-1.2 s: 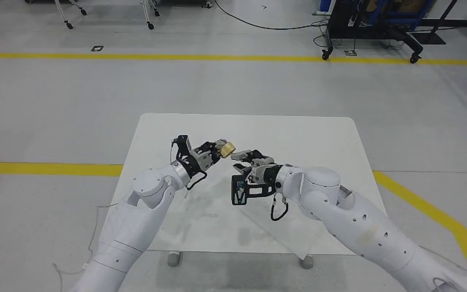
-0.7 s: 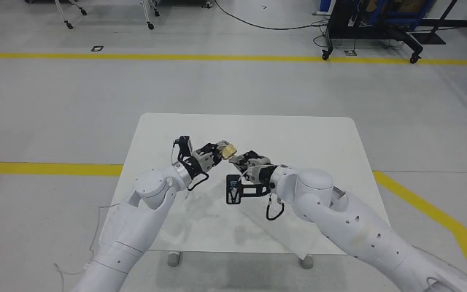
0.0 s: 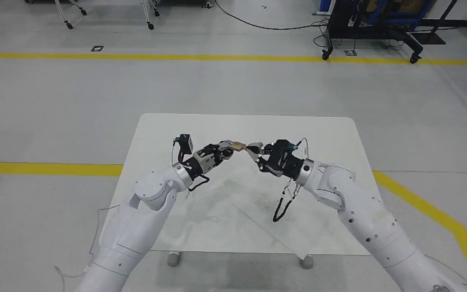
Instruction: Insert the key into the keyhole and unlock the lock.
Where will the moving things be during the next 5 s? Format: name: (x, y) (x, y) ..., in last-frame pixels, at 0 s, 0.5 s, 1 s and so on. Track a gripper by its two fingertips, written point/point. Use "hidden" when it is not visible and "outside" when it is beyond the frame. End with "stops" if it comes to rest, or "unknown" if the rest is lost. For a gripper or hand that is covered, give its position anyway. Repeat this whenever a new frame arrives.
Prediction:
brass padlock: (233, 145) (233, 149) (235, 152) (236, 152) (236, 153) (241, 155) (246, 152) (262, 156) (265, 196) (266, 202) (267, 198)
small silver key: (247, 148) (244, 153) (244, 158) (245, 157) (246, 158) (250, 160) (256, 154) (275, 157) (278, 195) (278, 201) (278, 199)
robot's left gripper: (230, 142)/(230, 142) (231, 144)/(231, 144) (233, 147)/(233, 146) (234, 147)/(234, 147) (234, 147)/(234, 147) (239, 152)/(239, 152) (241, 153)/(241, 153) (238, 166)/(235, 140) stops
robot's right gripper: (245, 148)/(245, 148) (242, 154)/(242, 153) (243, 159)/(243, 159) (245, 158)/(245, 158) (245, 169)/(246, 149) (244, 162)/(245, 151) (247, 153)/(248, 152) (264, 148)/(265, 148) (268, 203)/(268, 202) (267, 192)/(267, 191) (262, 197)/(268, 172)

